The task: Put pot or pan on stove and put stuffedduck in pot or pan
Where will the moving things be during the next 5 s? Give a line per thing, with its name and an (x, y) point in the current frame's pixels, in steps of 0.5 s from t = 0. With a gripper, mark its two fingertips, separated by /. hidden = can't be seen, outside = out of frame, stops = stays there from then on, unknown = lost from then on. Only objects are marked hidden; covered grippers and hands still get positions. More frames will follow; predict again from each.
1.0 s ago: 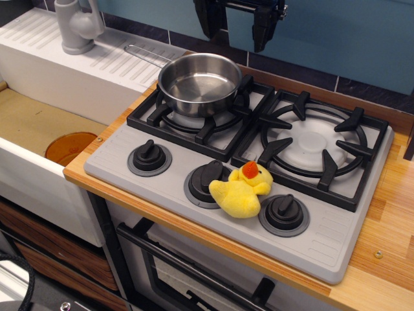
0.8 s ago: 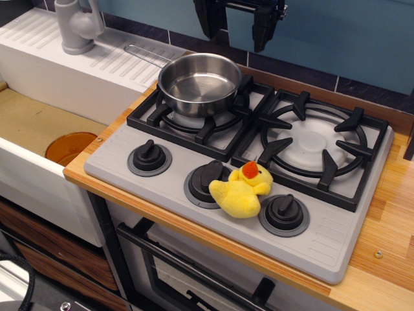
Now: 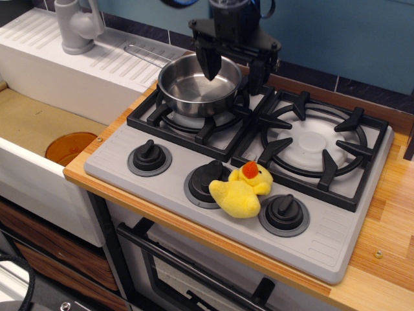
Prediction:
small steel pan with wire handle: (199, 84) (198, 86) (197, 89) (197, 87) (210, 66) (267, 59) (312, 74) (311, 93) (316, 120) stops
black two-finger gripper: (211, 80)/(254, 95) (214, 97)/(245, 108) (221, 109)/(235, 115) (227, 103)/(238, 110) (245, 75)/(255, 84) (309, 71)/(320, 82) (351, 91)/(365, 101) (344, 106)/(362, 117) (333, 110)/(377, 126) (316, 99)/(372, 120) (295, 78)/(353, 98)

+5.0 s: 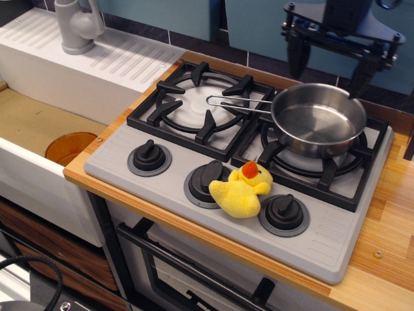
yellow stuffed duck: (241, 190) (241, 190) (241, 190) (241, 190) (241, 190) (242, 189) (246, 179) (268, 127) (296, 116) (318, 127) (310, 117)
black two-finger gripper: (295, 78)/(353, 98) (272, 105)/(329, 129) (248, 132)/(306, 159) (233, 159)/(289, 186) (221, 179)/(276, 207) (229, 178)/(270, 197) (237, 167)/(271, 183) (257, 115)/(294, 128) (281, 106)/(320, 115) (304, 115)/(341, 124) (297, 109)/(352, 126)

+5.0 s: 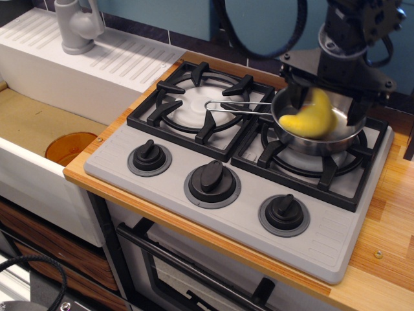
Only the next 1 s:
black two-finger gripper: (297, 109)/(352, 126) (281, 90)/(339, 106) (274, 66)/(332, 82)

